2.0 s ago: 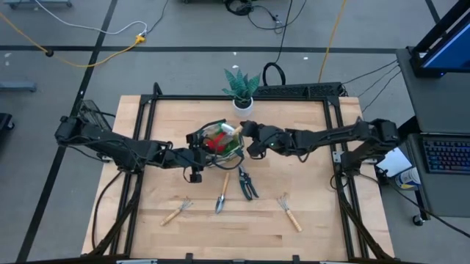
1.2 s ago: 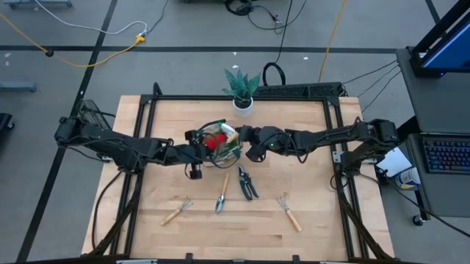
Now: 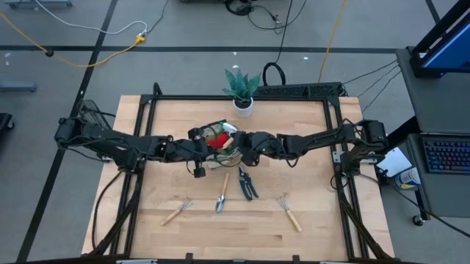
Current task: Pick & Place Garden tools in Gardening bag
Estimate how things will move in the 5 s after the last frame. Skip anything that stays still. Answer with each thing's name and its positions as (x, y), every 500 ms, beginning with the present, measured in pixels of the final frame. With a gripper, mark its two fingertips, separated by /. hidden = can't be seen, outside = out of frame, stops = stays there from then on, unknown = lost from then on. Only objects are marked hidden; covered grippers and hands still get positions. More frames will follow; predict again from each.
green-trimmed gardening bag: (220, 147) (220, 148) (220, 147) (220, 147) (220, 147) (220, 147) (220, 147) (220, 147) (220, 147) (217, 147) (210, 145)
red spray bottle: (220, 138) (220, 141) (220, 141) (220, 141) (221, 141) (221, 142) (221, 142) (221, 142) (221, 142) (218, 142) (211, 142)
robot's left gripper: (216, 151)/(216, 151) (216, 151)/(216, 151) (216, 150)/(216, 151) (216, 151)/(216, 152) (215, 153)/(216, 158) (208, 159)/(209, 167) (207, 167)/(207, 176) (211, 176)/(209, 184) (217, 184)/(213, 192) (226, 182)/(226, 189) (225, 184)/(228, 190)
robot's right gripper: (233, 136)/(231, 135) (232, 142)/(230, 142) (233, 142)/(230, 141) (235, 137)/(231, 134) (240, 139)/(237, 133) (245, 146)/(242, 139) (249, 156)/(246, 149) (251, 162)/(248, 155) (252, 170)/(249, 162) stops

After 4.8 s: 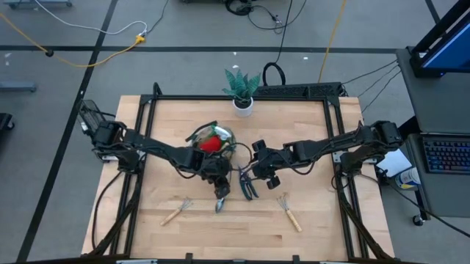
narrow wooden-handled trowel: (222, 194) (222, 194) (222, 194) (222, 194) (222, 194) (222, 194) (222, 194) (222, 193) (220, 189) (217, 185) (213, 175)
robot's left gripper: (225, 182)/(228, 188) (224, 179)/(227, 185) (218, 180)/(222, 185) (216, 176)/(219, 180) (218, 187)/(223, 191) (222, 186)/(227, 190) (223, 184)/(228, 187) (225, 184)/(229, 187) (227, 186)/(229, 188) (229, 181)/(230, 184) (224, 173)/(225, 176)

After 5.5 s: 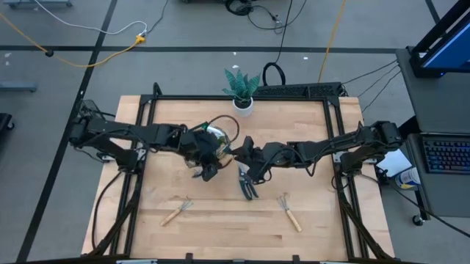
narrow wooden-handled trowel: (209, 164) (211, 159) (212, 154) (214, 148) (214, 145) (215, 144) (216, 144) (215, 145) (216, 146) (220, 147) (222, 145)
robot's left gripper: (221, 160)/(222, 163) (228, 152)/(228, 155) (229, 151)/(230, 153) (229, 146)/(230, 149) (230, 143)/(231, 145) (231, 142)/(232, 144) (230, 139)/(231, 142) (228, 139)/(229, 146) (208, 146)/(208, 155) (205, 151)/(204, 159) (209, 149)/(208, 158)
robot's right gripper: (234, 158)/(231, 153) (232, 154)/(229, 151) (231, 147)/(230, 145) (232, 149)/(230, 145) (233, 144)/(231, 141) (233, 141)/(231, 139) (234, 139)/(233, 138) (239, 143)/(238, 141) (241, 140)/(241, 139) (239, 137)/(238, 137) (243, 146)/(240, 140)

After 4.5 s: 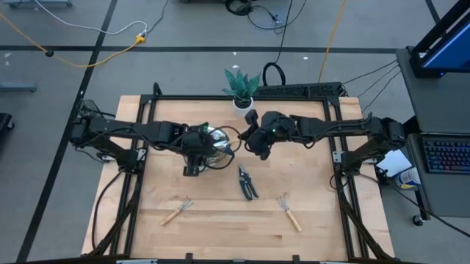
narrow wooden-handled trowel: (220, 147) (222, 145) (223, 144) (224, 145) (225, 145) (225, 146) (228, 146) (236, 145) (232, 143) (229, 145) (228, 146)
robot's left gripper: (205, 151)/(204, 159) (209, 149)/(208, 158) (209, 149)/(208, 158) (209, 149)/(209, 158) (211, 149)/(211, 158) (211, 150)/(211, 158) (211, 153)/(210, 161) (211, 153)/(211, 162) (207, 144)/(207, 153) (198, 138)/(199, 147) (197, 149)/(199, 157)
robot's right gripper: (239, 137)/(238, 137) (243, 146)/(240, 140) (244, 140)/(241, 133) (243, 140)/(241, 136) (243, 137)/(242, 135) (243, 139)/(242, 137) (244, 141)/(243, 139) (247, 146)/(247, 143) (241, 142)/(241, 138) (237, 146)/(237, 143) (242, 148)/(242, 145)

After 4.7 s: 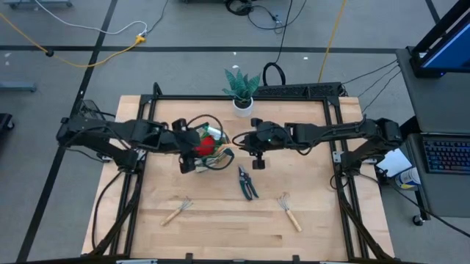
green-trimmed gardening bag: (206, 149) (206, 149) (206, 149) (207, 149) (208, 150) (209, 152) (211, 156) stops
wooden-handled garden tool: (215, 154) (215, 154) (215, 154) (215, 154) hidden hidden hidden (217, 163) stops
narrow wooden-handled trowel: (228, 146) (228, 146) (229, 146) (230, 146) (231, 147) (231, 149) (228, 154) (224, 154) (220, 155) stops
red spray bottle: (208, 143) (208, 143) (208, 143) (208, 143) (210, 144) (211, 146) (211, 151) (211, 153) (210, 153) (211, 153) (214, 152)
robot's left gripper: (199, 143)/(201, 151) (200, 155)/(201, 163) (204, 159)/(206, 167) (212, 152)/(214, 160) (217, 154)/(217, 160) (216, 164)/(216, 165) (216, 166)/(215, 168) (213, 161)/(211, 168) (185, 149)/(185, 156) (181, 156)/(182, 161) (192, 156)/(192, 161)
robot's right gripper: (240, 147)/(240, 144) (242, 147)/(242, 144) (245, 147)/(245, 144) (245, 146)/(245, 143) (246, 142)/(245, 139) (246, 152)/(245, 149) (243, 156)/(243, 153) (240, 155)/(240, 152) (232, 156)/(231, 153) stops

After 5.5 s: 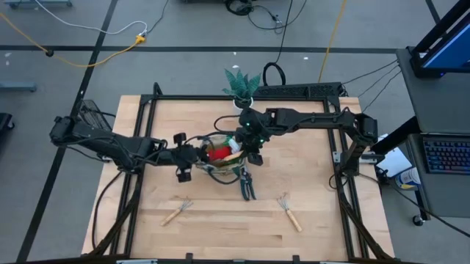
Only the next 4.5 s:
robot's left gripper: (198, 155)/(199, 160) (200, 155)/(201, 160) (201, 155)/(202, 160) (201, 157)/(201, 162) (209, 160)/(210, 165) (231, 157)/(231, 162) (236, 152)/(236, 157) (237, 156)/(237, 160) (231, 159)/(232, 164) (231, 160)/(231, 164)
robot's right gripper: (240, 156)/(240, 154) (238, 156)/(237, 153) (238, 159)/(237, 155) (238, 158)/(236, 152) (247, 166)/(244, 160) stops

